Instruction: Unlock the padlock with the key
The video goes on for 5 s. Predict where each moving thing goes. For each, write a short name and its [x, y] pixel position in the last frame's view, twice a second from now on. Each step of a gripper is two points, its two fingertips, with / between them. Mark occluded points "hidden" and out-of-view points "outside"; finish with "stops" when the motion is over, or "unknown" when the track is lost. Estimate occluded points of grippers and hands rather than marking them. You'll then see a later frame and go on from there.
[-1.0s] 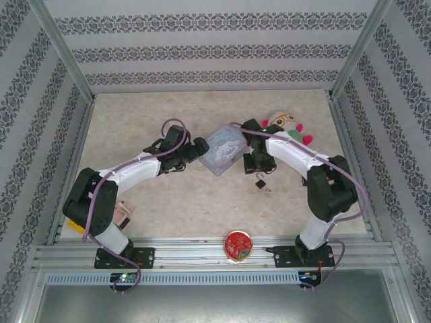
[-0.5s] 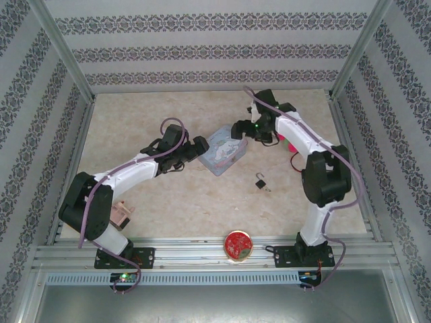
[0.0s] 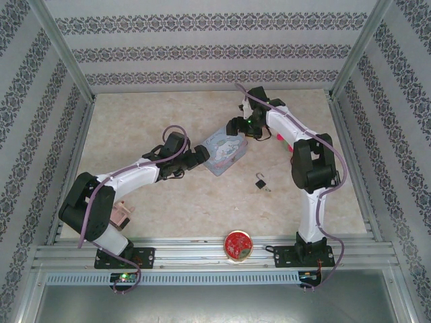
light blue tin box: [223, 150] [221, 153] [218, 156] [215, 158] stops
robot's left gripper: [187, 167]/[206, 156] [191, 162]/[205, 154] [191, 160]/[201, 153] [192, 154]/[203, 147] [187, 157]/[201, 149] [160, 153]/[179, 144] [125, 154]/[148, 145] [114, 152]/[140, 147] [123, 150]/[147, 149] [132, 153]/[153, 155] [129, 152]/[150, 153]
robot's right gripper: [230, 134]/[245, 136] [230, 143]/[240, 145] [228, 155]/[237, 157] [228, 158]/[237, 161] [238, 149]/[248, 153] [257, 142]/[280, 147] [280, 151]/[305, 157] [291, 156]/[315, 164] [293, 152]/[318, 159] [295, 152]/[320, 159] [283, 153]/[307, 155]

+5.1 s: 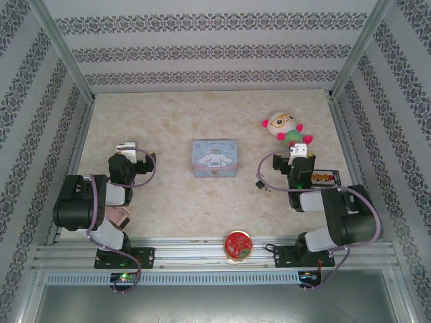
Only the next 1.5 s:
robot's right gripper: [281, 152]/[304, 154] [284, 146]/[307, 149] [278, 145]/[301, 145] [278, 146]/[300, 146]

